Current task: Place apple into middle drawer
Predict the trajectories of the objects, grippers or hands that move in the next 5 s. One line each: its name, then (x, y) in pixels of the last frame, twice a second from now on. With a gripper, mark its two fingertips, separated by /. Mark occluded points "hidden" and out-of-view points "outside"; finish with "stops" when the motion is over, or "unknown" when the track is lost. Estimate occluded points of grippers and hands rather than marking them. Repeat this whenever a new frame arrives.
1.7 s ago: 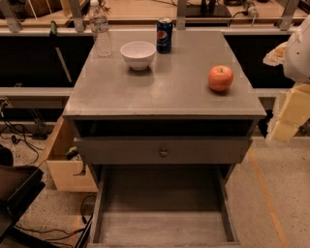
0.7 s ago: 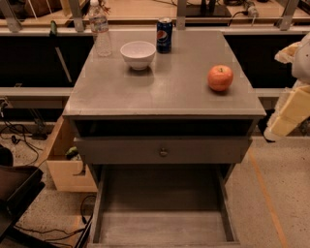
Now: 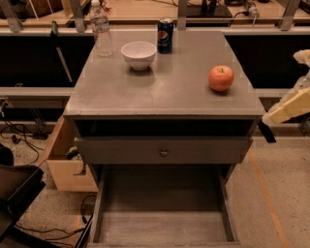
red apple: (221, 78) (221, 78) (221, 78) (221, 78) (221, 78) (221, 78) (221, 78) (220, 78) (218, 78) (215, 77) (213, 82)
white gripper with yellow fingers: (264, 120)/(295, 56) (259, 97)/(302, 46) (248, 89)/(292, 45) (235, 88)/(274, 49) (223, 87)/(256, 52) (216, 88)/(245, 56) (209, 90)/(235, 61) (205, 88)/(225, 67) (205, 85)/(219, 68) (203, 84)/(216, 67) (200, 91)/(214, 70)

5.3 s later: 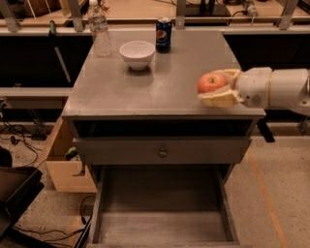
red apple: (213, 87) (213, 122) (214, 160) (208, 172) (200, 178) (181, 193) (163, 206) (157, 209) (151, 213) (150, 213) (150, 215)
white gripper with yellow fingers: (199, 98)/(213, 74) (200, 136)/(211, 107) (201, 175)/(210, 145) (196, 186)/(204, 157) (188, 191)/(197, 164) (171, 205)/(178, 180) (155, 218)/(161, 195) (150, 221)/(155, 198) (144, 224)/(150, 201) (143, 224)/(149, 201) (146, 232)/(151, 197)

